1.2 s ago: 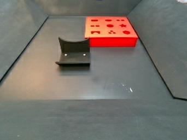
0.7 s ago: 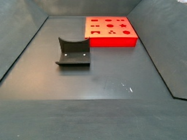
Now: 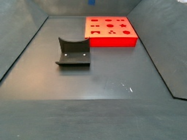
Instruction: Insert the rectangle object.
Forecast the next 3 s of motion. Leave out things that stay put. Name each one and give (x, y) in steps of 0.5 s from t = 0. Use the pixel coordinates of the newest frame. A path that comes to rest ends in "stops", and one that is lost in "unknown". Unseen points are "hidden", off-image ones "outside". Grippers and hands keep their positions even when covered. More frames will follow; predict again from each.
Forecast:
blue rectangular peg: (91, 2) (92, 6) (94, 8) (95, 9) stops

